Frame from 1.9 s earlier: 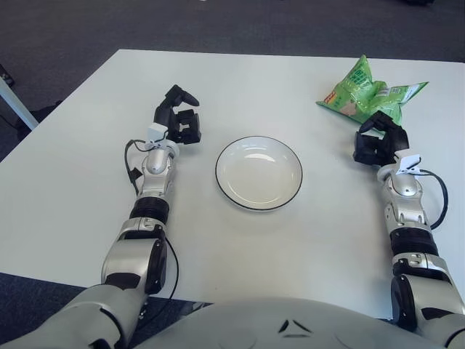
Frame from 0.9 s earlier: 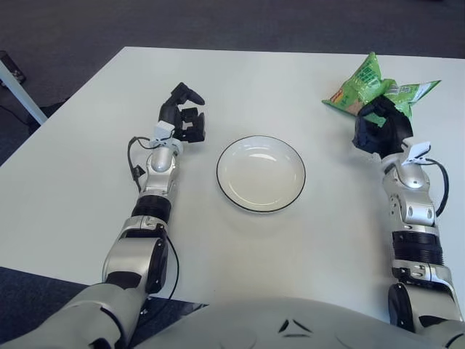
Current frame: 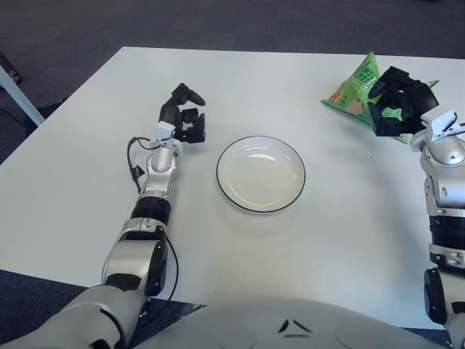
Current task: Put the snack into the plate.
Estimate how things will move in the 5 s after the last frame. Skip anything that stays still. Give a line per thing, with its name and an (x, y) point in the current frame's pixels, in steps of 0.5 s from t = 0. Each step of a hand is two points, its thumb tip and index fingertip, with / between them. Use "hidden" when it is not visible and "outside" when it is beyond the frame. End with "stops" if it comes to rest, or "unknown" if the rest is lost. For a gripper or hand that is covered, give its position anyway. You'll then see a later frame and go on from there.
green chip bag: (379, 96) (379, 96) (379, 96) (379, 96) (379, 96) (379, 96) (373, 96) (363, 96) (354, 97) (347, 99) (348, 100)
right robot hand: (369, 104)/(369, 97) (376, 100)/(379, 84) (382, 96)/(389, 72) (389, 92)/(399, 60) (382, 95)/(392, 61) (376, 98)/(386, 63) (367, 100)/(376, 65) (355, 100)/(364, 67) (346, 103)/(354, 72) (342, 109)/(349, 79) (342, 112)/(351, 84)

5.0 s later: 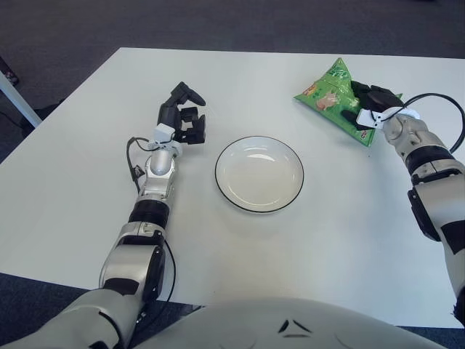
green chip bag: (348, 100) (349, 102) (351, 103) (353, 103) (353, 100) (347, 87) (333, 80) (314, 81) (296, 82) (283, 93) (273, 112)
right robot hand: (342, 112)/(351, 84) (345, 114)/(357, 88) (351, 116)/(364, 89) (359, 116)/(369, 88) (361, 112)/(368, 84) (357, 99)/(363, 70) (346, 93)/(349, 61) (332, 95)/(331, 60) (318, 98)/(312, 59) (308, 107)/(297, 68) (300, 121)/(282, 82)

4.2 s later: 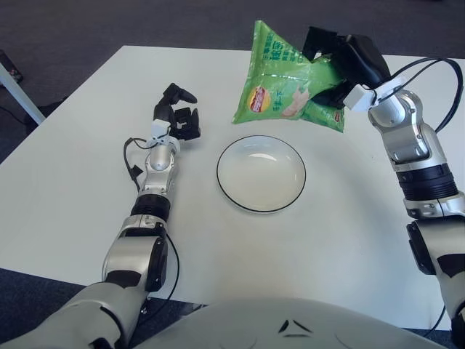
green chip bag: (288, 82) (279, 101) (270, 120) (266, 134) (266, 145) (265, 156) (263, 158) (259, 154) (260, 157) (262, 162) (264, 164)
left robot hand: (195, 109)/(196, 102) (196, 112)/(198, 105) (197, 114)/(199, 109) (198, 116)/(201, 111) (200, 117)/(203, 112) (201, 118)/(204, 112) (202, 119)/(205, 113) stops
right robot hand: (312, 99)/(305, 59) (305, 113)/(291, 73) (297, 126)/(277, 88) (294, 137)/(269, 100) (295, 146)/(266, 109) (295, 155)/(263, 119) (292, 158)/(263, 122) (287, 158)/(264, 121) (285, 155)/(262, 117) (284, 152)/(259, 113) (286, 147)/(260, 106)

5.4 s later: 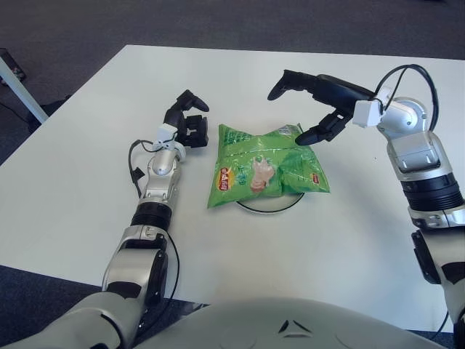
right robot hand: (296, 141)/(269, 99) (305, 140)/(279, 97) (318, 122)/(299, 86) (332, 104)/(319, 74) (345, 87)/(339, 63) (350, 95)/(354, 80) (356, 103)/(369, 97) (354, 123)/(367, 116) (353, 130)/(360, 125) (352, 131)/(355, 127) (349, 137)/(352, 131)

